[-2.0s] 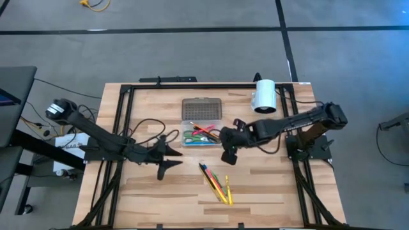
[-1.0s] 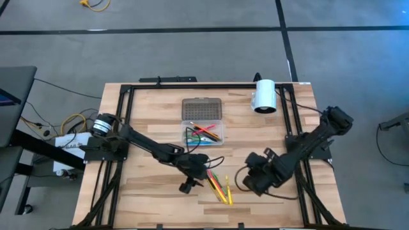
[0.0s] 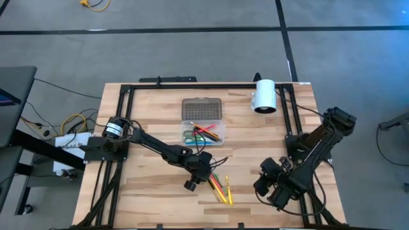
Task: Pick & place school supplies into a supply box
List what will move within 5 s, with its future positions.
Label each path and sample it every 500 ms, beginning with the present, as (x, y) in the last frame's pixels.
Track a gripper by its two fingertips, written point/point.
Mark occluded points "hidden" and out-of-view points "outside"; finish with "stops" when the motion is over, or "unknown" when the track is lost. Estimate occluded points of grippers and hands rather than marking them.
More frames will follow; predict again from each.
black pen: (207, 176) (203, 175) (200, 175) (198, 174) hidden (164, 174) stops
yellow wooden pencil: (210, 184) hidden hidden (202, 177) hidden (171, 191) (168, 199) stops
yellow craft knife: (229, 190) (242, 183) (244, 182) stops
yellow marker: (219, 191) (220, 176) stops
orange pencil with blue cap: (214, 180) (219, 173) stops
green pen: (219, 183) (224, 174) stops
robot's left gripper: (207, 175)/(204, 181) (198, 173)/(198, 176) (197, 175)/(196, 177) (176, 168)/(176, 170) (174, 171)/(173, 174) (176, 168)/(175, 173) (178, 171)/(176, 179) (164, 166)/(163, 173) (162, 170)/(161, 177) stops
robot's right gripper: (260, 174)/(264, 170) (260, 173)/(264, 169) (260, 171)/(264, 167) (260, 169)/(264, 165) (256, 166)/(260, 163) (255, 166)/(259, 163) (254, 166)/(257, 163) (253, 165)/(256, 162) (249, 163)/(253, 159) (245, 159)/(248, 155) (244, 158)/(248, 155)

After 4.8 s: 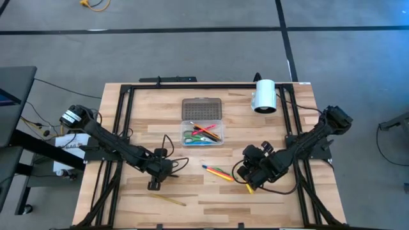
black pen: (164, 174) (164, 174) (164, 174) (164, 175) (165, 176) (168, 175) (176, 174) (187, 158) (196, 140) (198, 134) (198, 135)
robot's left gripper: (167, 170)/(165, 178) (164, 169)/(163, 176) (163, 172)/(161, 179) (162, 175)/(161, 177) (162, 176)/(162, 177) (166, 175)/(166, 176) (173, 177)/(173, 177) (187, 159)/(187, 160) (199, 139)/(199, 140) (198, 134)/(198, 135) (197, 133)/(197, 137)

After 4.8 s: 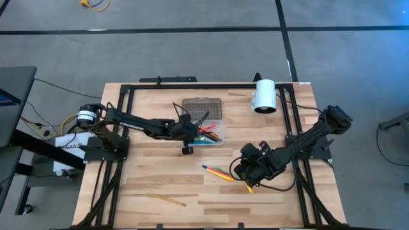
robot's left gripper: (197, 134)/(198, 136) (197, 134)/(198, 139) (197, 136)/(198, 141) (197, 144)/(196, 149) stops
robot's right gripper: (241, 158)/(245, 154) (240, 158)/(244, 155) (240, 159)/(243, 155) (242, 169)/(245, 165) (246, 182)/(249, 179) (244, 181)/(248, 178) (244, 184)/(247, 181) (245, 182)/(248, 180) stops

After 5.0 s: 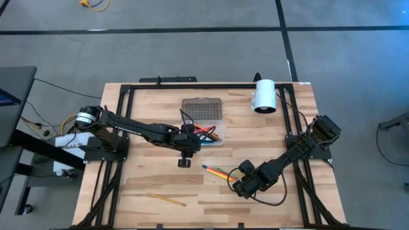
robot's left gripper: (197, 146)/(196, 152) (197, 146)/(196, 152) (197, 146)/(197, 152) (197, 146)/(197, 152) (195, 143)/(195, 149) (185, 143)/(185, 149) (174, 147)/(174, 153) (167, 149)/(167, 154) (166, 147)/(167, 153) stops
robot's right gripper: (246, 181)/(247, 181) (246, 181)/(247, 181) (246, 181)/(247, 181) (246, 180)/(246, 180) (246, 178)/(246, 178) (238, 170)/(238, 170) (221, 154)/(221, 153) (207, 134)/(207, 134) (203, 124)/(203, 124) (203, 137)/(203, 136) (203, 137)/(204, 135)

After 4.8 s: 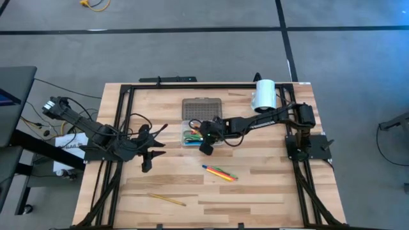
robot's left gripper: (165, 147)/(166, 152) (165, 146)/(166, 151) (163, 162)/(162, 167) (164, 183)/(164, 189) (171, 197)/(170, 203) (171, 199)/(169, 204) (171, 197)/(170, 202) (171, 199)/(169, 204) (171, 197)/(170, 202) (168, 197)/(168, 197) (171, 195)/(170, 196)
robot's right gripper: (203, 137)/(203, 136) (202, 139)/(204, 133) (202, 146)/(204, 139) (222, 157)/(224, 152) (232, 169)/(233, 163) (238, 169)/(240, 163) (238, 167)/(239, 162) stops

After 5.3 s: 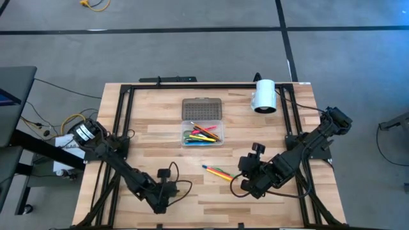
robot's left gripper: (173, 192)/(173, 192) (178, 189)/(178, 189) (185, 173)/(185, 173) (198, 147)/(198, 147) (206, 129)/(206, 129) (205, 130)/(205, 130) (206, 130)/(206, 133) (207, 141)/(207, 145) (198, 145)/(197, 150) (190, 150)/(190, 155) (187, 151)/(187, 156)
robot's right gripper: (240, 166)/(242, 161) (240, 166)/(242, 161) (240, 166)/(242, 161) (239, 165)/(241, 160) (237, 162)/(240, 156) (236, 159)/(239, 154) (236, 159)/(239, 154) (233, 161)/(236, 156) (227, 166)/(229, 161) (228, 174)/(229, 169) (229, 171)/(231, 166)

